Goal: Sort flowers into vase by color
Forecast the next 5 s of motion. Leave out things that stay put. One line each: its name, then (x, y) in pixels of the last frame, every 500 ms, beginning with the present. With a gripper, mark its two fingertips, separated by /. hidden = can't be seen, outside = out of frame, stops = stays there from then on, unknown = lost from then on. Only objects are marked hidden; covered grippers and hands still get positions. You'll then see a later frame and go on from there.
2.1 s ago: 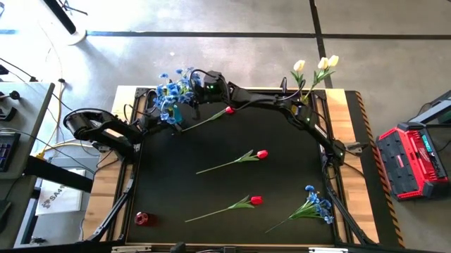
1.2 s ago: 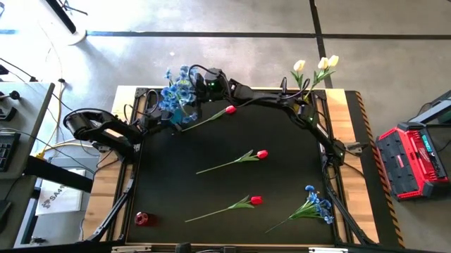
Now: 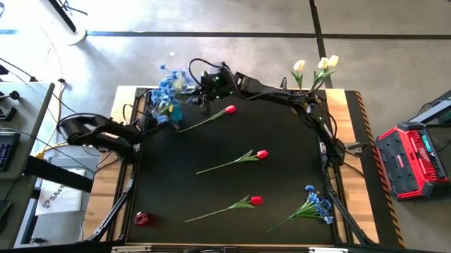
left gripper: (182, 123)/(169, 109) (178, 126)/(168, 112) (179, 133)/(171, 121) (181, 140)/(175, 130) (183, 146)/(179, 138) (186, 147)/(183, 143) (188, 154)/(186, 151) (188, 165)/(187, 162) (187, 177)/(186, 175) (188, 186)/(187, 183) (192, 189)/(191, 186)
right gripper: (185, 103)/(180, 94) (187, 109)/(185, 99) (200, 118)/(196, 108) (212, 127)/(207, 117) (224, 131)/(218, 122) (238, 121)/(234, 118) (253, 135)/(250, 132) (260, 163)/(258, 160) (263, 186)/(261, 181) (269, 202)/(267, 195) (281, 209)/(277, 200)

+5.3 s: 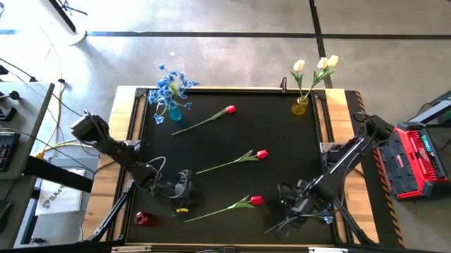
blue flower bunch: (308, 209) (308, 209) (307, 209) (301, 201) (284, 172) (265, 135) (246, 120) (235, 124) (230, 127) (230, 126) (232, 123)
left gripper: (195, 191)/(194, 188) (197, 189)/(195, 186) (197, 188)/(196, 186) (202, 189)/(199, 184) (210, 184)/(208, 175) (211, 163)/(212, 153) (212, 151)/(213, 141) (218, 153)/(220, 144) (220, 148)/(222, 143) (220, 143)/(221, 140) (220, 138)/(220, 136)
right gripper: (288, 213)/(283, 202) (298, 216)/(293, 206) (301, 215)/(299, 209) (294, 204)/(292, 200) (280, 179)/(277, 176) (263, 145)/(259, 143) (247, 129)/(243, 128) (238, 129)/(234, 129) (233, 129)/(229, 129) (231, 127)/(226, 126) (231, 127)/(227, 124)

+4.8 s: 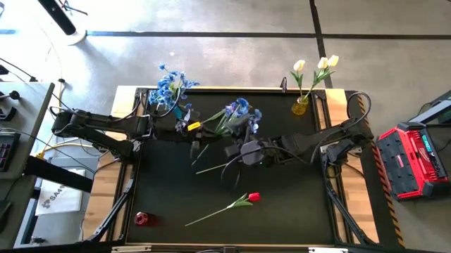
blue flower bunch: (232, 124) (232, 122) (232, 120) (232, 120) (231, 129) (231, 138) (230, 137) (228, 135) (195, 104) (161, 73) (134, 48)
left gripper: (220, 139)/(221, 137) (220, 137)/(219, 134) (219, 136)/(218, 131) (219, 136)/(217, 129) (221, 142)/(220, 134) (223, 149)/(223, 140) (224, 147)/(224, 141) (226, 144)/(226, 141) (197, 117)/(197, 114) (169, 90)/(167, 87) (149, 67)/(147, 64)
right gripper: (232, 125)/(226, 124) (230, 131)/(227, 125) (228, 137)/(228, 127) (227, 142)/(229, 129) (229, 141)/(230, 132) (231, 141)/(231, 134) (231, 139)/(230, 131) (230, 138)/(230, 127) (232, 132)/(233, 123) (235, 127)/(236, 118) (237, 127)/(238, 118)

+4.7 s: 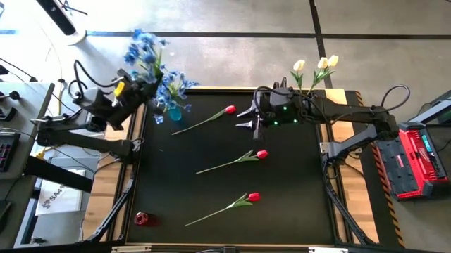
blue flower bunch: (148, 60) (124, 40) (123, 38) (135, 45) (146, 52) (154, 56) (155, 56) (151, 53) (155, 56) (161, 61) (166, 65)
left gripper: (157, 79)/(155, 76) (143, 59)/(141, 56) (141, 58)/(140, 54) (149, 63)/(148, 60) (158, 69)/(156, 65) (164, 72)/(162, 69) (165, 72)/(162, 69) (161, 68)/(159, 66) (164, 71)/(162, 69) (166, 76)/(164, 72) (168, 79)/(166, 76)
right gripper: (235, 125)/(237, 116) (238, 129)/(239, 119) (239, 117)/(240, 108) (233, 109)/(234, 101) (227, 102)/(228, 95) (220, 102)/(222, 96) (210, 103)/(212, 97) (202, 112)/(203, 104) (187, 117)/(188, 109) (181, 114)/(182, 106) (179, 111)/(180, 103)

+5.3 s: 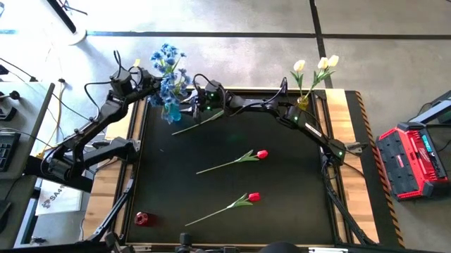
blue flower bunch: (168, 67) (168, 69) (168, 71) (166, 71) (165, 71) (164, 71) (163, 71) (158, 69) stops
left gripper: (169, 80)/(167, 77) (169, 83)/(167, 80) (170, 86)/(168, 82) (165, 82)/(163, 79) (162, 80)/(160, 76) (160, 79)/(158, 76) (158, 77)/(156, 74) (157, 80)/(155, 75) (156, 81)/(153, 74) (154, 77)/(150, 69) (150, 69)/(143, 62)
right gripper: (179, 111)/(180, 103) (179, 112)/(179, 103) (178, 112)/(179, 104) (179, 110)/(180, 102) (179, 109)/(181, 101) (180, 110)/(181, 101) (180, 110)/(181, 101) (181, 107)/(182, 100) (182, 106)/(182, 99) (182, 102)/(182, 96) (190, 88)/(190, 84)

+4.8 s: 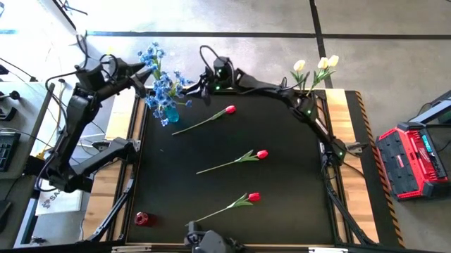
left gripper: (152, 70)/(146, 63) (147, 67)/(140, 60) (164, 75)/(160, 67) (184, 88)/(183, 79) (207, 109)/(208, 98) (224, 126)/(226, 116) (233, 137)/(235, 127) (234, 136)/(236, 126) (228, 129)/(229, 120) (224, 125)/(223, 116) (221, 122)/(219, 113)
right gripper: (181, 94)/(181, 91) (203, 78)/(204, 74) (222, 79)/(223, 75) (237, 82)/(238, 78) (248, 88)/(247, 84) (251, 91)/(249, 87) (259, 95)/(257, 91) (266, 94)/(263, 91) stops

